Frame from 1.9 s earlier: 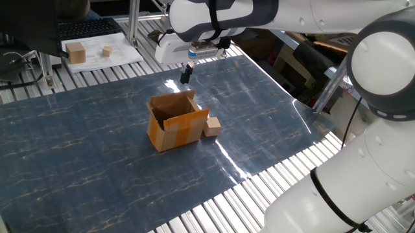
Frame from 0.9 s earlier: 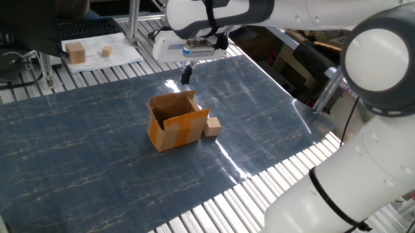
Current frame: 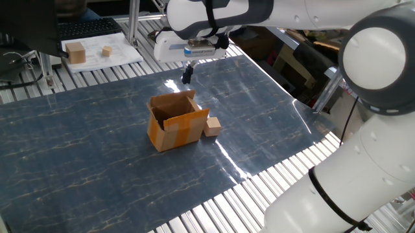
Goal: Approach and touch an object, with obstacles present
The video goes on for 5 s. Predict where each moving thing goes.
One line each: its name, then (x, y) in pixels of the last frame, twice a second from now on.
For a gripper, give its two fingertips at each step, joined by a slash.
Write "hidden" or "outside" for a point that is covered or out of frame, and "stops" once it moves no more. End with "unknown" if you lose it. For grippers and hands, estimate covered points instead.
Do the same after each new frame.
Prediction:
gripper: (186, 82)/(186, 82) (189, 80)/(189, 80) (188, 80)/(188, 80) (188, 80)/(188, 80) (188, 80)/(188, 80) (192, 84)/(192, 84) (203, 88)/(203, 88) (212, 97)/(212, 97) (216, 100)/(216, 100) stops

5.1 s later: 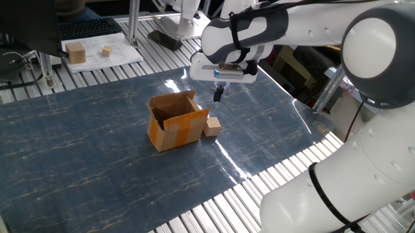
gripper: (216, 101)/(216, 101) (216, 101)/(216, 101) (216, 101)/(216, 101) (216, 101)/(216, 101) (221, 108)/(221, 108) (228, 114)/(228, 114) (230, 119)/(230, 119) (230, 120)/(230, 120) (226, 126)/(226, 126) (225, 127)/(225, 127) (223, 129)/(223, 129)

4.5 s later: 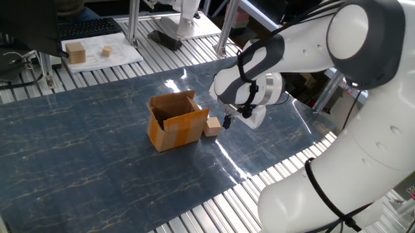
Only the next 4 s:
gripper: (225, 127)/(225, 127) (223, 129)/(223, 129) (222, 131)/(222, 131) (219, 132)/(219, 132) (218, 130)/(218, 130) (215, 122)/(215, 122) (218, 117)/(218, 117) (221, 113)/(221, 113) (223, 112)/(223, 112)

